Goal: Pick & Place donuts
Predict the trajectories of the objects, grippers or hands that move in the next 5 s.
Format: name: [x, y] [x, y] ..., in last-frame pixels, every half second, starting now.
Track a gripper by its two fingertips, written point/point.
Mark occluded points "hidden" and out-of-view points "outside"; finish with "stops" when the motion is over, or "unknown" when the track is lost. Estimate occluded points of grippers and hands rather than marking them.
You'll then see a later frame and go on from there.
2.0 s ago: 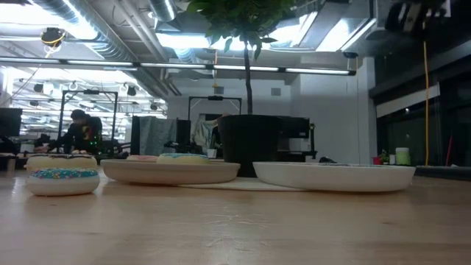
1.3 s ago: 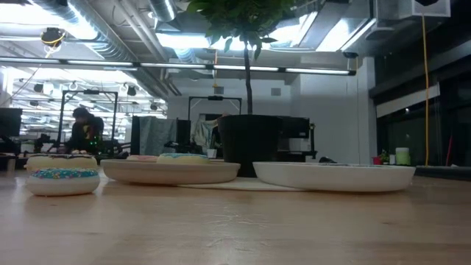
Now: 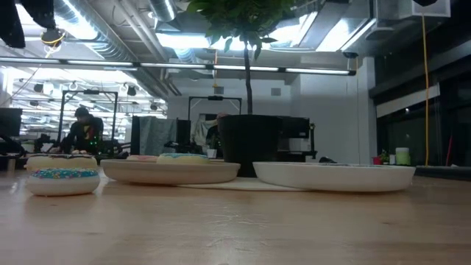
blue sprinkled donut: [63, 182] [63, 182] [63, 182] [63, 182] [63, 182] [62, 183] [47, 181] [38, 124] [6, 37] hidden hidden
robot's left gripper: [20, 49]/[45, 30] [47, 84]/[72, 74] [50, 132]/[76, 124] [39, 161]/[65, 155] [46, 185]/[71, 182] [51, 184]/[69, 181] [48, 185]/[53, 184] [44, 135]/[47, 133] outside outside outside

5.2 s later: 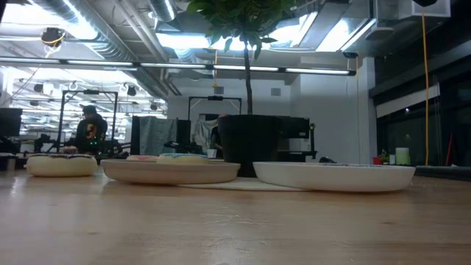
robot's left gripper: outside [298, 1]/outside [299, 0]/outside [298, 4]/[299, 3] outside outside outside outside outside outside outside

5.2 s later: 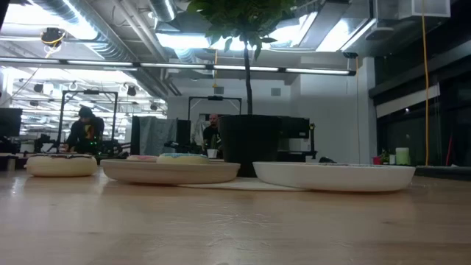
blue sprinkled donut: hidden hidden hidden [298, 39] [303, 56] [305, 64] [303, 58] [301, 53] [296, 89] [291, 125] [296, 157]
robot's right gripper: outside outside outside [304, 7]/[304, 7] [311, 54]/[311, 54] [312, 54]/[312, 54] [305, 40]/[305, 40] [306, 49]/[306, 49] [302, 97]/[302, 97] [298, 118]/[298, 118] [303, 157]/[303, 157]

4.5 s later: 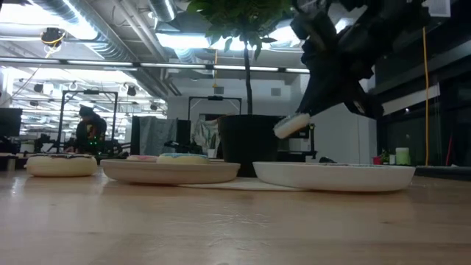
blue sprinkled donut: [291, 125] [296, 157] [298, 169] [298, 167] [298, 169] stops
robot's right gripper: [298, 118]/[298, 118] [303, 157]/[303, 157] [303, 165]/[306, 167] [303, 157]/[310, 163] [304, 132]/[315, 144] [298, 61]/[307, 84] [286, 17]/[288, 53] [301, 72]/[301, 97] [321, 70]/[319, 87] [332, 84]/[340, 93] [352, 98]/[365, 101]

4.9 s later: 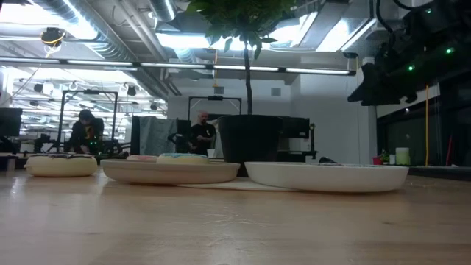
robot's left gripper: outside outside outside outside outside outside outside outside outside outside [115, 38]/[125, 32]
robot's right gripper: [349, 99]/[362, 103] [358, 102]/[372, 107] [366, 112]/[381, 115] [368, 119]/[384, 121] stops

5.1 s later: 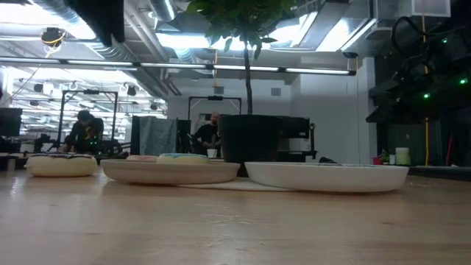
pink frosted donut: [144, 162] [144, 162] [144, 162] [144, 162] [144, 162] [144, 162] [143, 162] [139, 158] [132, 137] [119, 119] [111, 107]
robot's left gripper: [112, 48]/[122, 44] [124, 82]/[135, 83] [136, 112]/[147, 113] [144, 143]/[156, 145] [148, 158]/[160, 160] [150, 159]/[158, 160] [150, 161]/[154, 162] [147, 159]/[147, 159] [139, 132]/[140, 132] [126, 112]/[127, 112] [111, 100]/[112, 100]

